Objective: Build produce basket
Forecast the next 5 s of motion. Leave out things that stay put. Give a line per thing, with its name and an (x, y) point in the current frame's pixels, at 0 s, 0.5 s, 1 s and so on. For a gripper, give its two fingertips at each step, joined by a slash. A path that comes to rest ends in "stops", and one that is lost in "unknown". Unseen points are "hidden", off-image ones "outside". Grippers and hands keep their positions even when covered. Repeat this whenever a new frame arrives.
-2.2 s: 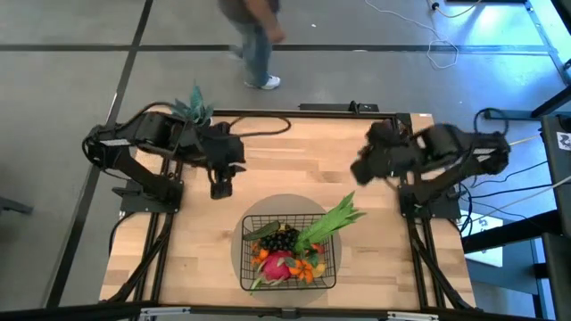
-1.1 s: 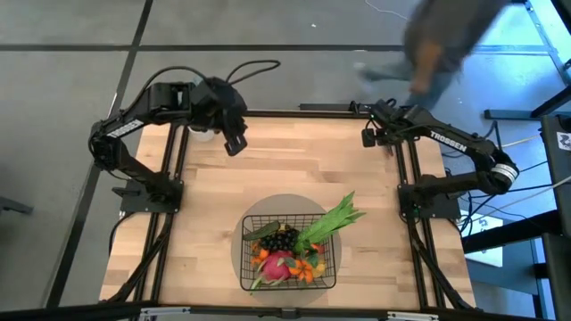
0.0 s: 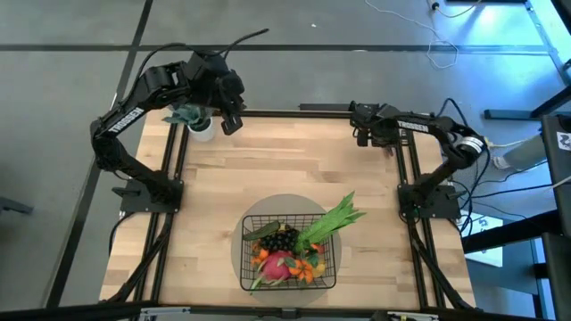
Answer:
purple eggplant: (384, 136) (384, 136) (384, 136) (384, 136) (382, 138) (364, 139) (326, 133) (288, 142) (265, 164) (249, 192) (244, 225)
robot's left gripper: (245, 100)/(247, 105) (242, 96)/(245, 101) (242, 96)/(245, 101) (243, 95)/(245, 100) (243, 95)/(245, 100) (242, 96)/(244, 101) (242, 96)/(244, 101) (241, 113)/(243, 118) (239, 138)/(239, 143) (221, 164)/(219, 169) (215, 171)/(213, 176)
robot's right gripper: (385, 144)/(390, 144) (389, 146)/(394, 145) (386, 146)/(390, 146) (388, 154)/(392, 154) (387, 153)/(388, 153) (369, 158)/(369, 158) (339, 151)/(339, 151) (299, 150)/(299, 150) (276, 176)/(276, 175) (259, 211)/(259, 211) (256, 245)/(256, 245)

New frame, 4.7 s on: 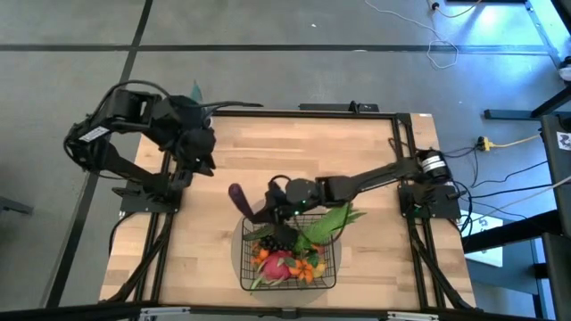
purple eggplant: (243, 204) (246, 238) (247, 246) (249, 246) (249, 246) (248, 246) (247, 243) (249, 243) (253, 244) stops
robot's left gripper: (217, 169)/(215, 174) (215, 171)/(213, 176) (215, 171)/(213, 176) (215, 169)/(214, 175) (215, 169)/(214, 175) (213, 170)/(211, 176) (213, 170)/(211, 176) (213, 170)/(211, 176) (213, 170)/(211, 176) (211, 174)/(209, 180) (198, 178)/(198, 178)
robot's right gripper: (252, 221)/(252, 221) (260, 257)/(260, 257) (261, 260)/(261, 260) (264, 259)/(264, 259) (264, 260)/(264, 257) (263, 259)/(262, 256) (262, 260)/(262, 255) (266, 266)/(264, 260) (274, 259)/(274, 253) (284, 251)/(284, 245) (303, 216)/(303, 216)

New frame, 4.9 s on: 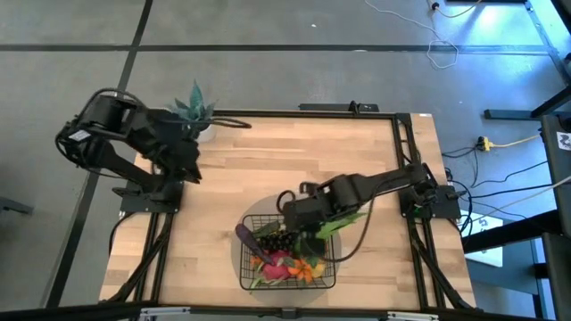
robot's left gripper: (204, 180)/(202, 183) (171, 153)/(171, 153) (153, 141)/(153, 141) (160, 148)/(160, 148) (163, 149)/(163, 149) (176, 153)/(176, 153) (202, 164)/(202, 164) (218, 174)/(218, 175) (226, 183)/(226, 183) stops
robot's right gripper: (298, 226)/(298, 226) (325, 179)/(325, 179) (360, 165)/(360, 165) (380, 170)/(380, 170) (399, 167)/(399, 167) (399, 168)/(399, 168) (372, 182)/(372, 182) (359, 192)/(359, 192) stops

